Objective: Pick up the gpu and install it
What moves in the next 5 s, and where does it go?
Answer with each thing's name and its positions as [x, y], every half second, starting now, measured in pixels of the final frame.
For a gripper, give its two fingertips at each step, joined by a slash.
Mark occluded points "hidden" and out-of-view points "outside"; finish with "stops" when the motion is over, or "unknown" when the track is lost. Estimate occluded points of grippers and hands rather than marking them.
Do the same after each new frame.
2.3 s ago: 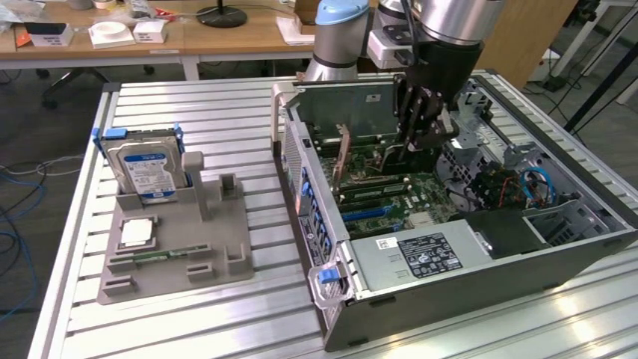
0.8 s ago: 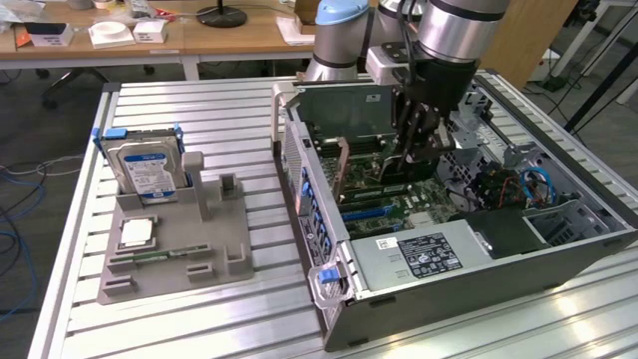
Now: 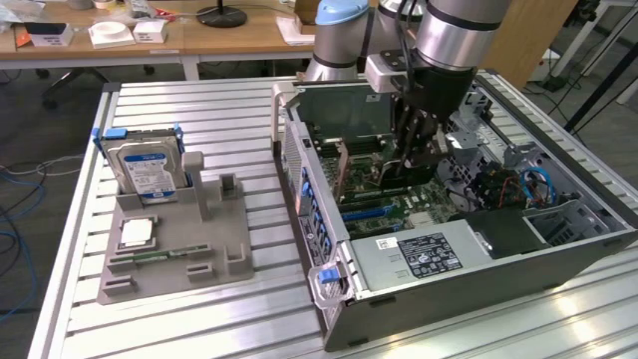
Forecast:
black graphics card: [386, 177] [385, 179] [384, 181] [382, 183] [381, 185] [380, 186] [379, 188] [377, 190] [376, 191] stops
gripper: [398, 167]/[402, 174] [396, 170]/[401, 177] [394, 174]/[398, 182] [392, 177]/[397, 185] [392, 178]/[396, 186] [391, 179]/[396, 186] [390, 180]/[394, 187] [388, 182]/[392, 189] [386, 183]/[390, 191] [384, 185]/[388, 192] [381, 187]/[385, 194]

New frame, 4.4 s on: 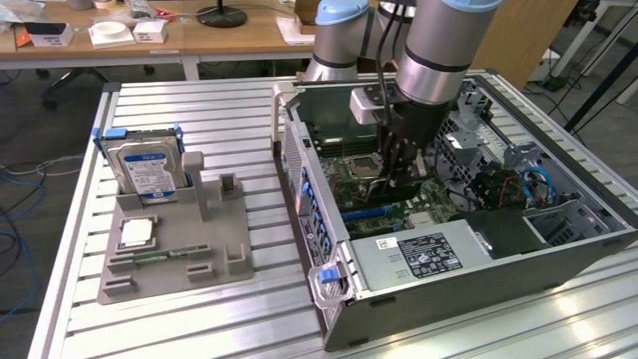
gripper: [384, 184]/[388, 192] [382, 186]/[386, 194] [380, 189]/[383, 196] [377, 191]/[381, 199] [376, 193]/[380, 200] [376, 193]/[380, 200] stops

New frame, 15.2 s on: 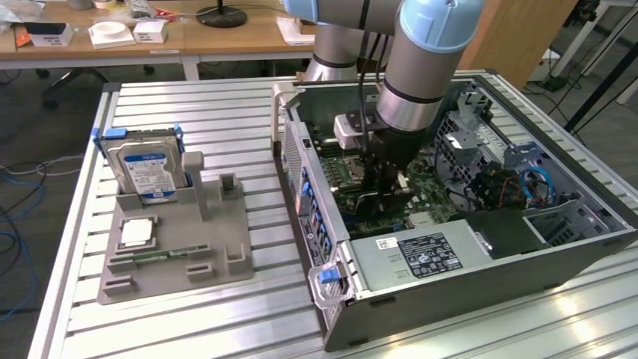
gripper: [368, 189]/[379, 214] [369, 184]/[381, 208] [371, 178]/[383, 203] [372, 180]/[382, 201] [374, 185]/[379, 197] [375, 189]/[377, 193] [376, 191]/[376, 191] [376, 191]/[376, 191] [376, 192]/[376, 192] stops

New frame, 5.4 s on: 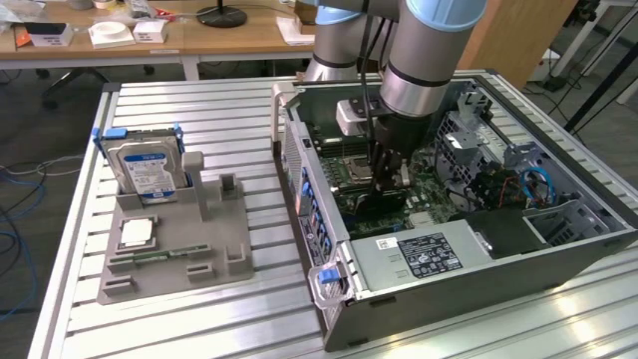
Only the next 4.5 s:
gripper: [375, 193]/[375, 193] [377, 187]/[377, 188] [369, 187]/[369, 187] [356, 188]/[356, 188] [343, 188]/[343, 188] [335, 187]/[335, 188] [328, 187]/[329, 188] stops

